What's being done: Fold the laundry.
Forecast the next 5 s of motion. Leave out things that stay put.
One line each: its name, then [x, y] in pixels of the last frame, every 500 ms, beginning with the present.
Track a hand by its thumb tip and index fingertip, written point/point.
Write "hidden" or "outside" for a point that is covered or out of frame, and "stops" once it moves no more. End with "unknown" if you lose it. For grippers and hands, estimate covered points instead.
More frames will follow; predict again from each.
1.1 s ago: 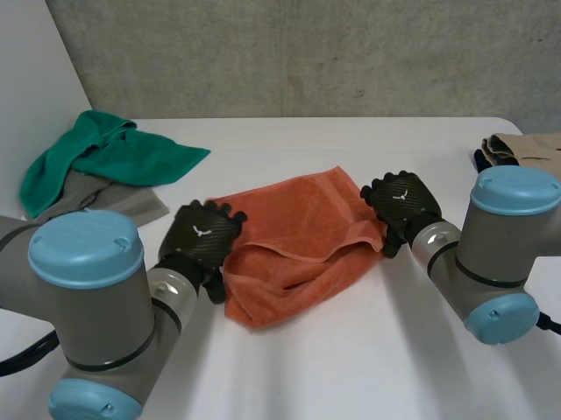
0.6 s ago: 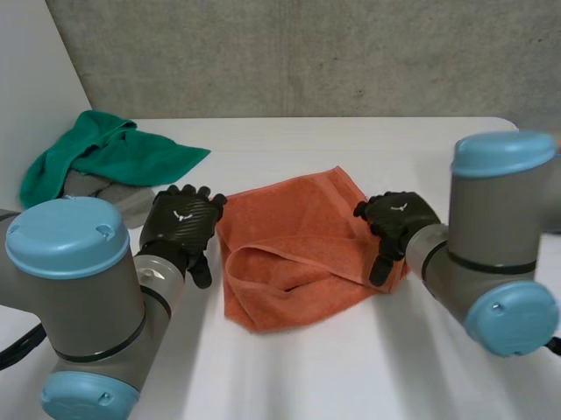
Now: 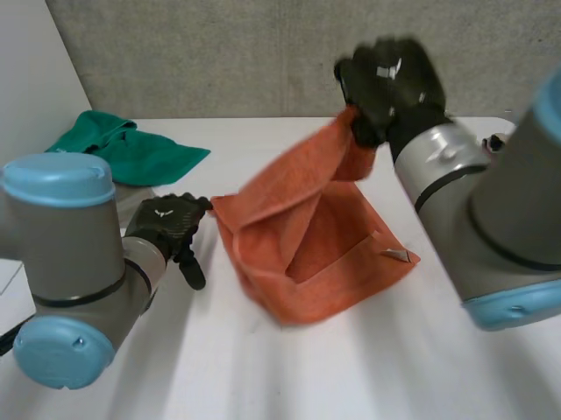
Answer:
orange towel: [309, 229] [304, 212] [300, 195] [279, 205] [254, 228] [256, 228] [256, 229] [255, 215] [253, 200] [253, 189] [255, 191]
left black-gloved robot hand: [199, 285]/[209, 207] [183, 232]/[190, 179] [167, 178]/[172, 151] [167, 163]/[172, 132] [164, 183]/[172, 137] [106, 248]/[117, 212] [132, 219]/[141, 201] [122, 216]/[130, 180] [111, 212]/[120, 158] [105, 216]/[115, 150] [120, 244]/[136, 198]
right black-gloved robot hand: [365, 140]/[352, 114] [399, 128]/[387, 104] [433, 117]/[422, 94] [430, 149]/[420, 127] [408, 199]/[399, 175] [408, 200]/[397, 178] [404, 206]/[393, 184] [411, 204]/[401, 182] [418, 203]/[409, 181] [424, 203]/[415, 180] [424, 207]/[414, 183]

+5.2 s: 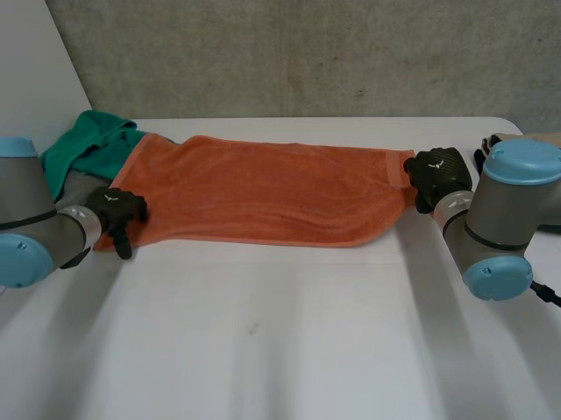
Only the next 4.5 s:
orange towel: [256, 192] [268, 226] [280, 259] [279, 132] [282, 132] [286, 175] [284, 190] [278, 187] [282, 201] [300, 259]
left black-gloved robot hand: [125, 255]/[144, 217] [101, 285]/[123, 256] [77, 314]/[102, 294] [68, 67]/[79, 60] [91, 65]/[99, 57] [123, 142]/[130, 127] [136, 164]/[143, 148] [136, 155]/[143, 140] [125, 193]/[135, 178] [100, 312]/[124, 293]
right black-gloved robot hand: [423, 208]/[413, 184] [456, 251]/[436, 229] [489, 294]/[460, 275] [482, 101]/[470, 79] [466, 119]/[457, 96] [451, 204]/[438, 182] [430, 237]/[415, 213] [412, 231]/[396, 206] [438, 228]/[423, 211] [513, 291]/[486, 273]

